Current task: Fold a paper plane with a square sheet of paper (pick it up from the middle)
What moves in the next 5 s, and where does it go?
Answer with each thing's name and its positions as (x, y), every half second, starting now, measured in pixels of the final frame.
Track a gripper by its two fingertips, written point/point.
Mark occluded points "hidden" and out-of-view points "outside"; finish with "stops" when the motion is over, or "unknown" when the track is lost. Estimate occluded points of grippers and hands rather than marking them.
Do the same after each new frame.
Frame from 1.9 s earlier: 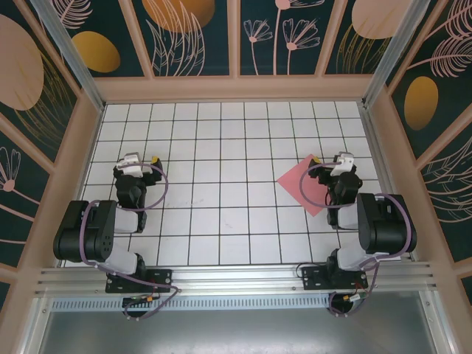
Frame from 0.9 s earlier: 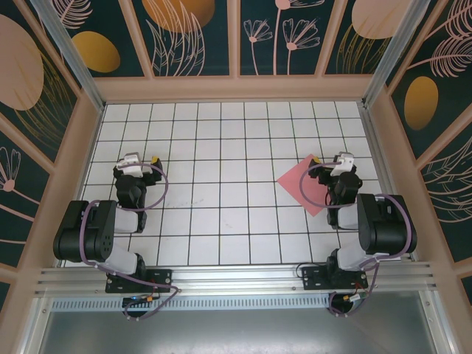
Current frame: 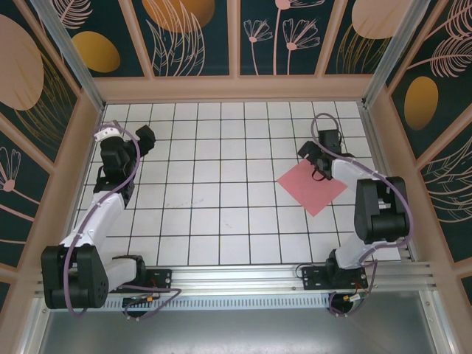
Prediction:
pink square paper sheet: (312, 184) (311, 184) (289, 184) (266, 185) (249, 185) (249, 185) (248, 185) (246, 184) (232, 180) (218, 175) (225, 177)
robot's left gripper: (122, 141)/(144, 128) (128, 148)/(150, 135) (133, 148)/(154, 136) (134, 147)/(155, 136) (136, 150)/(157, 138) (137, 153)/(158, 141) (137, 153)/(158, 141) (137, 154)/(159, 142) (143, 154)/(164, 143) (158, 157)/(174, 146) (167, 159)/(182, 148)
robot's right gripper: (306, 152)/(325, 167) (295, 154)/(313, 168) (244, 157)/(265, 164) (229, 167)/(251, 171) (234, 176)/(258, 182) (237, 180)/(260, 185) (241, 182)/(261, 186) (244, 182)/(260, 185) (231, 179)/(236, 181) (224, 173)/(228, 174) (232, 175)/(243, 178)

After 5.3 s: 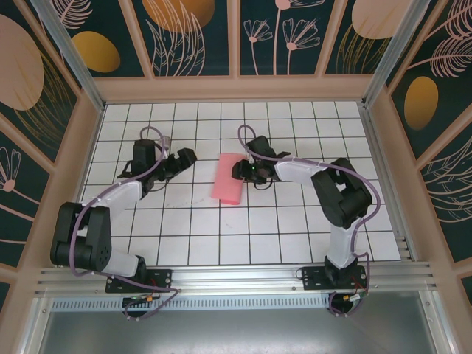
robot's left gripper: (183, 165)/(196, 156) (209, 178)/(216, 173) (218, 180)/(223, 176) (224, 176)/(225, 175) (229, 175)/(230, 175) (230, 173)/(230, 173) (227, 179)/(228, 179) (224, 181)/(227, 179) (213, 171)/(219, 167) (209, 172)/(216, 169) (216, 177)/(221, 174)
robot's right gripper: (236, 175)/(247, 177) (239, 175)/(250, 178) (240, 175)/(250, 179) (240, 173)/(251, 176) (246, 172)/(256, 177) (250, 169)/(259, 175) (240, 173)/(252, 179) (240, 178)/(249, 182) (240, 180)/(250, 183) stops

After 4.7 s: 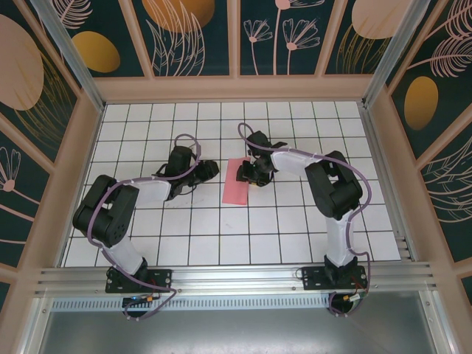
robot's left gripper: (211, 171)/(218, 168) (218, 178)/(223, 175) (224, 179)/(227, 177) (227, 179)/(230, 178) stops
robot's right gripper: (241, 182)/(250, 184) (241, 183)/(251, 185) (241, 183)/(251, 185) (240, 183)/(251, 185) (241, 183)/(251, 185) (241, 184)/(251, 185) (240, 182)/(251, 183) (243, 173)/(252, 176) (236, 179)/(239, 179) (239, 178)/(242, 179) (240, 174)/(250, 176)

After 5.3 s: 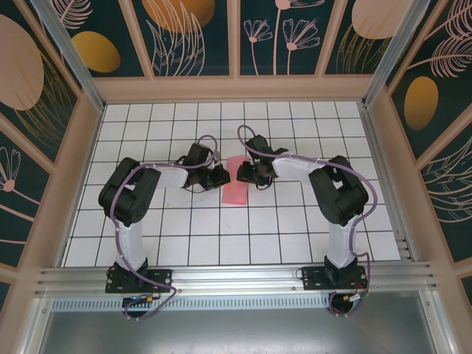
robot's left gripper: (229, 181)/(230, 181) (221, 173)/(226, 171) (220, 172)/(225, 170) (227, 176)/(231, 175) (229, 178)/(232, 177) (229, 179)/(232, 177) (229, 180)/(232, 179) (228, 180)/(230, 180) stops
robot's right gripper: (241, 178)/(251, 180) (244, 179)/(252, 181) (245, 180)/(252, 181) (244, 180)/(252, 182) (244, 180)/(252, 182) (244, 181)/(252, 182) (244, 181)/(252, 182) (244, 178)/(253, 180) (240, 173)/(241, 173) (239, 180)/(240, 180) (248, 186)/(249, 186)

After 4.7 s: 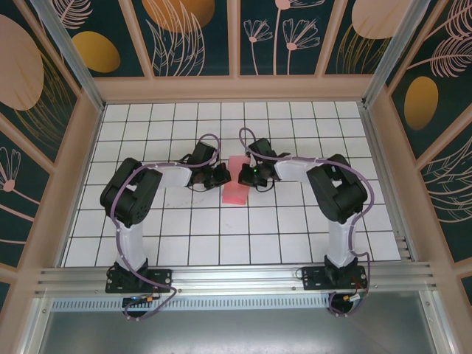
robot's right gripper: (241, 182)/(242, 182) (248, 183)/(248, 183) (240, 175)/(240, 175) (254, 172)/(254, 172) (240, 178)/(240, 179) (252, 181)/(252, 181) (240, 168)/(240, 168) (248, 162)/(249, 162) (243, 160)/(243, 160) (241, 170)/(241, 170) (253, 160)/(253, 160)

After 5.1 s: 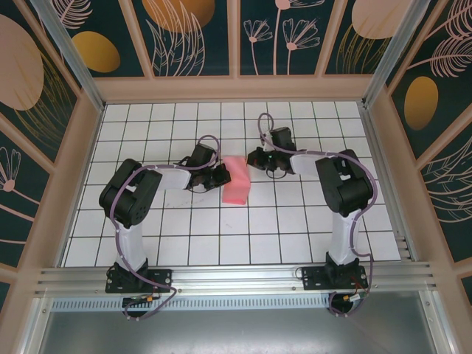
robot's right gripper: (247, 161)/(247, 161) (259, 159)/(259, 159) (242, 176)/(242, 176) (253, 168)/(253, 168) (242, 169)/(242, 169) (247, 177)/(247, 177) (242, 164)/(242, 164) (244, 166)/(244, 166) (255, 155)/(255, 155) (242, 179)/(242, 179) (244, 193)/(244, 193)

